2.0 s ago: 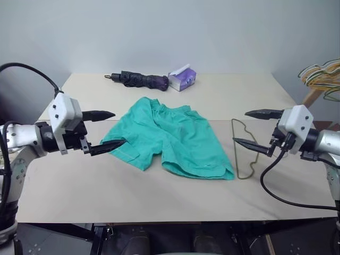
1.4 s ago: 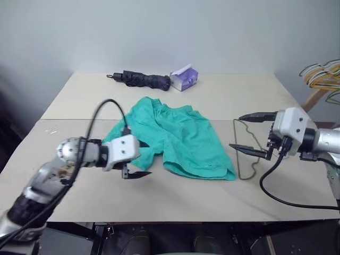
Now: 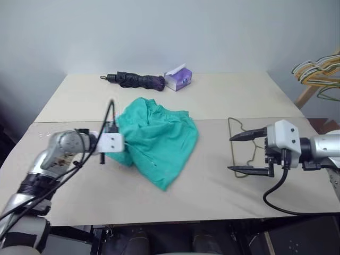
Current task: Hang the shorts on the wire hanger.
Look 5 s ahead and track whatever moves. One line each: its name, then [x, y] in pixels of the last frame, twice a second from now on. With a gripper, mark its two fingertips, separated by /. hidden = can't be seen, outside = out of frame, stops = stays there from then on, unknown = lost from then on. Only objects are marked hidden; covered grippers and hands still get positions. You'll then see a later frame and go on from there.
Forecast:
teal shorts: [154, 139] [144, 138] [141, 137] [140, 136] [139, 133] [138, 132] [134, 133] [132, 134] [139, 135] [150, 146] [154, 95]
left gripper: [127, 142]/[127, 146] [121, 141]/[121, 155] [129, 143]/[130, 170] [138, 169]/[140, 187] [132, 167]/[133, 170] [123, 158]/[123, 161] [108, 161]/[109, 165] [108, 164]/[110, 168] [113, 162]/[114, 166] [112, 154]/[112, 158] outside
right gripper: [229, 140]/[227, 167] [225, 142]/[224, 170] [221, 145]/[220, 172] [220, 145]/[219, 172] [217, 144]/[215, 171] [202, 136]/[200, 160] [179, 123]/[179, 139] [175, 127]/[176, 130] [189, 131]/[190, 134] [204, 144]/[205, 147] [208, 75]/[209, 78]

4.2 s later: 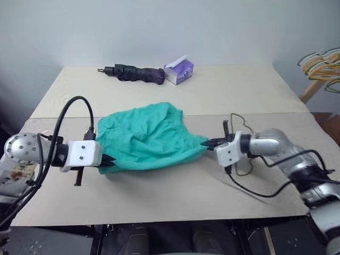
teal shorts: [147, 139] [152, 150] [155, 58] [163, 73] [158, 110] [152, 138] [152, 155] [152, 164] stops
green wire hanger: [250, 145] [247, 143] [250, 143] [246, 141] [240, 140] [240, 140] [243, 141] [246, 142] [248, 143] [249, 142] [253, 137]
left gripper: [116, 160]/[115, 164] [110, 151]/[110, 154] outside [120, 67]/[120, 71] [111, 121]/[111, 125] [113, 182]/[113, 186] [113, 205]/[112, 211] [109, 192]/[100, 213] [129, 148]/[122, 180] [153, 123]/[153, 153] [158, 117]/[160, 146]
right gripper: [200, 143]/[202, 146] [206, 144]/[207, 148] [209, 28]/[211, 32] [217, 53]/[217, 56] [209, 110]/[209, 113] [205, 148]/[206, 152] [206, 169]/[209, 174] [212, 171]/[215, 188] [229, 163]/[231, 178] [241, 164]/[242, 166] [249, 158]/[249, 161]

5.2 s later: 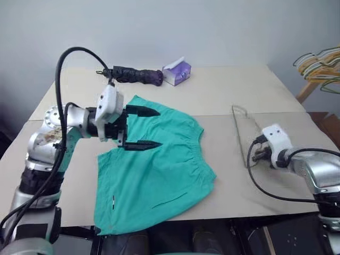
teal shorts: [152, 166] [144, 172] [136, 176] [131, 178] [131, 178] [135, 177] [140, 174] [146, 170] [147, 169] [147, 169] [151, 167]
green wire hanger: [254, 135] [225, 99] [208, 96] [203, 98] [195, 95] [179, 113] [181, 113] [183, 114] [204, 119] [238, 137] [244, 152]
left gripper: [160, 114]/[163, 144] [162, 95]/[167, 119] [166, 107]/[170, 128] [171, 122]/[171, 131] [164, 124]/[164, 127] [146, 130]/[146, 133] [147, 129]/[147, 132] [149, 128]/[149, 131] [147, 123]/[147, 136] [141, 119]/[141, 145] [143, 126]/[143, 154]
right gripper: [253, 156]/[252, 159] [248, 109]/[248, 112] [237, 100]/[238, 103] [234, 100]/[234, 103] [229, 98]/[229, 104] [229, 104]/[226, 130] [220, 117]/[217, 133] [210, 130]/[208, 135] [220, 146]/[220, 148] [244, 174]/[244, 176] [246, 187]/[246, 189]

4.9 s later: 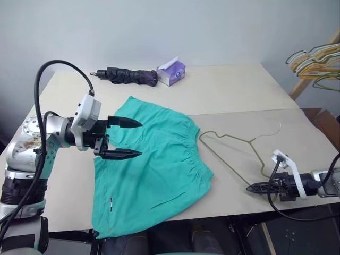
teal shorts: [150, 167] [153, 166] [155, 165] [155, 165] [158, 162] [160, 161] [163, 159] [159, 157] [154, 160] [149, 163] [144, 167]
green wire hanger: [244, 152] [244, 151] [242, 156] [232, 150] [224, 141] [222, 136] [219, 127] [200, 109] [187, 109] [183, 111] [178, 113]
left gripper: [143, 125]/[142, 154] [144, 128]/[144, 156] [142, 128]/[142, 156] [141, 128]/[141, 157] [140, 128]/[140, 157] [139, 126]/[140, 155] [140, 124]/[141, 153] [137, 96]/[139, 127] [141, 95]/[143, 120] [145, 110]/[146, 124] [149, 125]/[150, 128]
right gripper: [246, 188]/[246, 190] [246, 186]/[246, 189] [246, 194]/[246, 197] [237, 186]/[237, 188] [224, 173]/[224, 175] [221, 164]/[221, 167] [224, 155]/[225, 158] [223, 131]/[222, 134] [217, 131]/[216, 134] [215, 133]/[214, 138] [212, 136]/[211, 141]

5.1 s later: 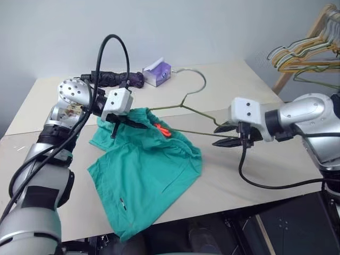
teal shorts: [144, 167] [144, 170] [145, 167] [149, 167] [158, 165] [159, 165] [163, 164] [168, 164] [174, 161] [180, 157] [184, 155]
green wire hanger: [177, 111] [171, 111] [169, 100] [167, 102] [159, 109] [153, 120] [154, 126] [161, 126] [167, 123] [175, 118] [179, 115]
left gripper: [147, 126]/[148, 129] [141, 131]/[142, 134] [142, 126]/[143, 128] [140, 128]/[141, 131] [133, 133]/[134, 135] [124, 136]/[125, 139] [122, 138]/[123, 141] [129, 138]/[130, 141] [136, 136]/[137, 139] [142, 131]/[143, 134] [146, 128]/[147, 131]
right gripper: [214, 132]/[212, 145] [246, 118]/[233, 135] [209, 149]/[199, 159] [189, 149]/[188, 152] [201, 141]/[201, 144] [206, 141]/[205, 143] [210, 136]/[208, 141] [213, 130]/[209, 138] [217, 124]/[210, 139] [213, 120]/[207, 137] [208, 125]/[205, 132]

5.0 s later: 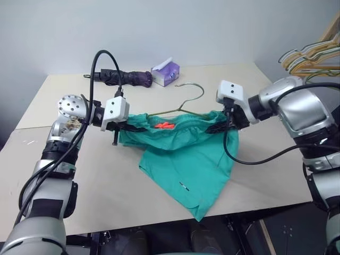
teal shorts: [184, 155] [183, 152] [189, 159] [210, 160] [232, 159] [282, 149] [319, 152] [320, 163] [320, 169] [319, 180] [313, 197]
green wire hanger: [179, 115] [178, 106] [194, 116] [229, 119] [266, 120] [325, 110] hidden hidden hidden hidden hidden
left gripper: [146, 128]/[147, 131] [143, 122]/[149, 131] [117, 74]/[131, 99] [139, 64]/[151, 87] [171, 60]/[180, 82] [181, 59]/[188, 82] [181, 57]/[188, 81] [176, 55]/[185, 80] [169, 54]/[180, 80] [157, 64]/[170, 89] [135, 92]/[151, 115]
right gripper: [208, 125]/[205, 132] [208, 125]/[206, 129] [218, 143]/[216, 147] [242, 149]/[241, 152] [268, 150]/[267, 153] [322, 141]/[321, 144] outside outside outside outside [256, 69]/[233, 86]

